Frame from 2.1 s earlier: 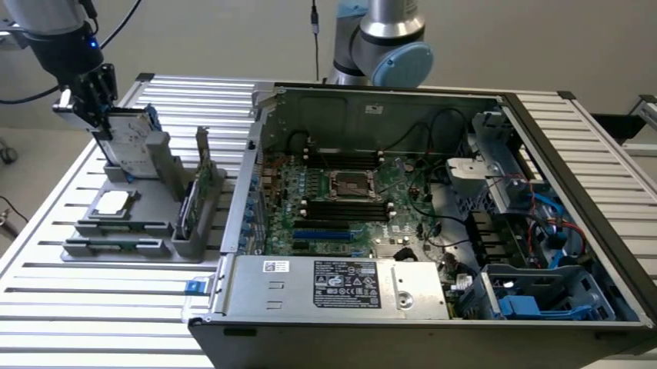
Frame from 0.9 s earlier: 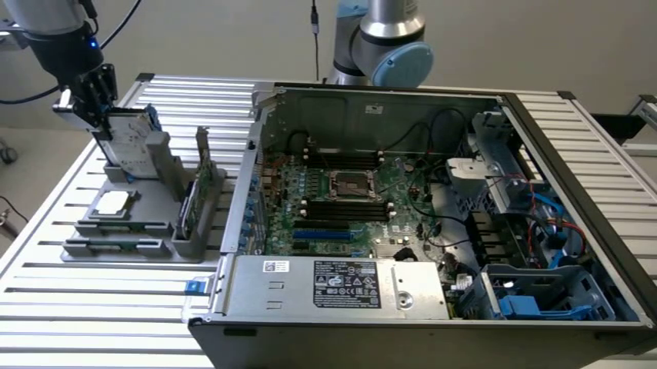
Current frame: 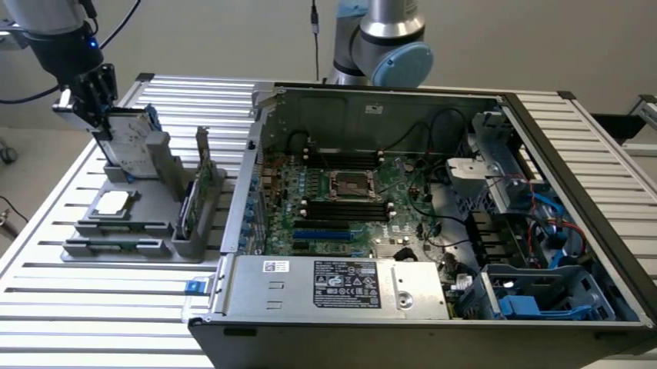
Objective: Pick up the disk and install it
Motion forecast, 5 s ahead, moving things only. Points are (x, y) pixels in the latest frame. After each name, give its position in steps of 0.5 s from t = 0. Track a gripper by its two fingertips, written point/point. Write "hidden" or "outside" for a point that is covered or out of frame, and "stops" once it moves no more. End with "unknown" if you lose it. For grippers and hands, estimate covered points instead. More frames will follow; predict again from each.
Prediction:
hard disk in blue caddy: (133, 145) (130, 139) (125, 128) (120, 117) (121, 105) (121, 94) (122, 82) (127, 70) (134, 58) (141, 48) (152, 46)
black two-finger gripper: (104, 138)/(108, 129) (100, 133)/(104, 124) (95, 123)/(99, 114) (89, 112)/(93, 103) (89, 99)/(93, 90) (88, 86)/(92, 78) (87, 73)/(92, 65) (93, 60)/(97, 51) (100, 46)/(104, 38) (105, 33)/(109, 26) (115, 30)/(119, 23)

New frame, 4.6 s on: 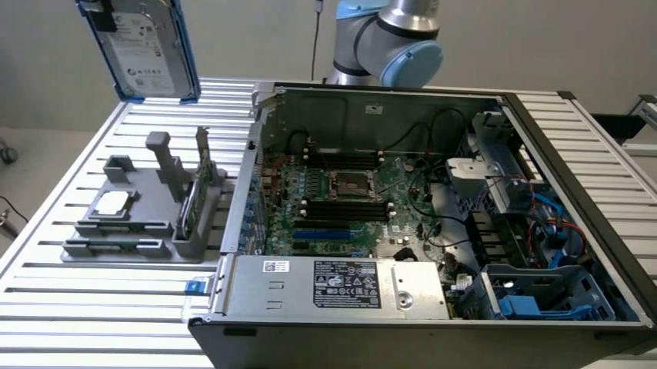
hard disk in blue caddy: (143, 46) (154, 46) (166, 46) (180, 48) (196, 50) (212, 51) (230, 52) (248, 54) (267, 56) (288, 59) (310, 62)
black two-finger gripper: (106, 31)/(110, 24) (118, 30)/(121, 23) (130, 29)/(133, 22) (145, 30)/(148, 23) (161, 33)/(164, 25) (179, 34)/(181, 27) (197, 37)/(199, 29) (216, 39)/(218, 31) (235, 41)/(236, 33) (256, 44)/(257, 35) (278, 46)/(278, 38)

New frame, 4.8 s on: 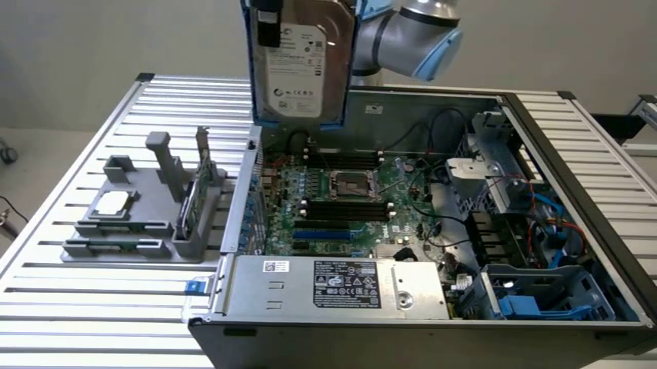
hard disk in blue caddy: (301, 60) (323, 63) (345, 66) (367, 70) (387, 75) (406, 80) (426, 86) (444, 90) (460, 95) (472, 98) (481, 101)
black two-finger gripper: (269, 45)/(269, 37) (292, 48)/(291, 40) (315, 51)/(314, 42) (337, 56)/(336, 47) (357, 63)/(354, 53) (375, 69)/(372, 59) (395, 75)/(391, 64) (413, 80)/(408, 70) (430, 86)/(425, 75) (441, 91)/(435, 79) (449, 95)/(442, 83)

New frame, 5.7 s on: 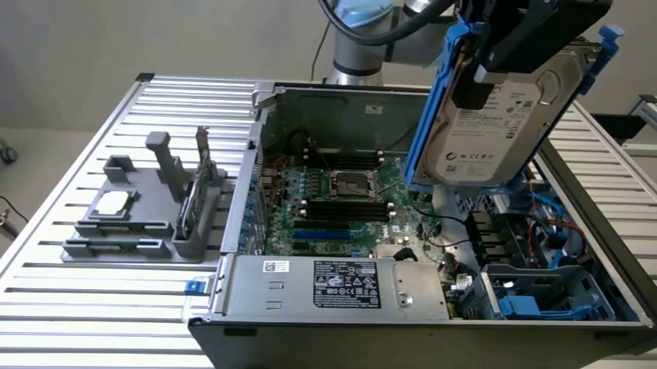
hard disk in blue caddy: (501, 111) (520, 121) (539, 131) (559, 142) (578, 153) (597, 165) (617, 178) (627, 192) (630, 204) (621, 209) (611, 214)
black two-finger gripper: (468, 107)/(461, 94) (487, 118)/(479, 105) (508, 130)/(500, 116) (535, 141)/(525, 126) (561, 152)/(550, 136) (587, 164)/(574, 147) (612, 177)/(598, 159) (629, 193)/(614, 175) (639, 208)/(623, 189) (628, 212)/(614, 194) (618, 216)/(604, 198)

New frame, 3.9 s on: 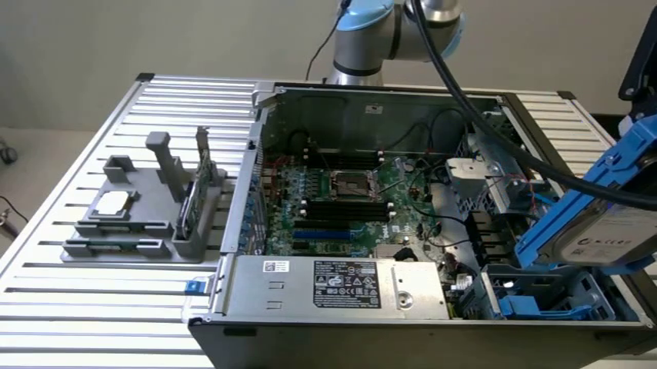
hard disk in blue caddy: (632, 203) (623, 208) (613, 213) (604, 218) (594, 222) (592, 225) (590, 228) (587, 231) (585, 232) stops
black two-finger gripper: (641, 207)/(625, 189) (630, 211)/(616, 193) (620, 215)/(606, 197) (610, 219)/(597, 201) (600, 222)/(587, 205) (597, 225)/(585, 207) (594, 227)/(582, 210) (591, 230)/(580, 212) (590, 231)/(578, 214) stops

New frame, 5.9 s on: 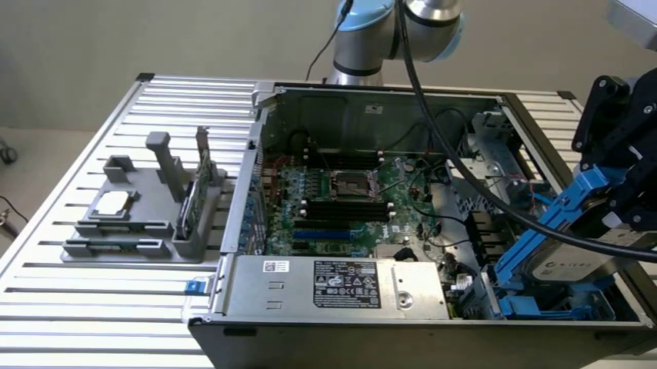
hard disk in blue caddy: (581, 238) (578, 239) (576, 241) (573, 242) (571, 244) (569, 245) (567, 245) stops
black two-finger gripper: (585, 237)/(574, 219) (582, 238)/(571, 221) (580, 239)/(568, 222) (577, 240)/(566, 224) (575, 241)/(563, 225) (573, 243)/(561, 226) (571, 243)/(560, 227) stops

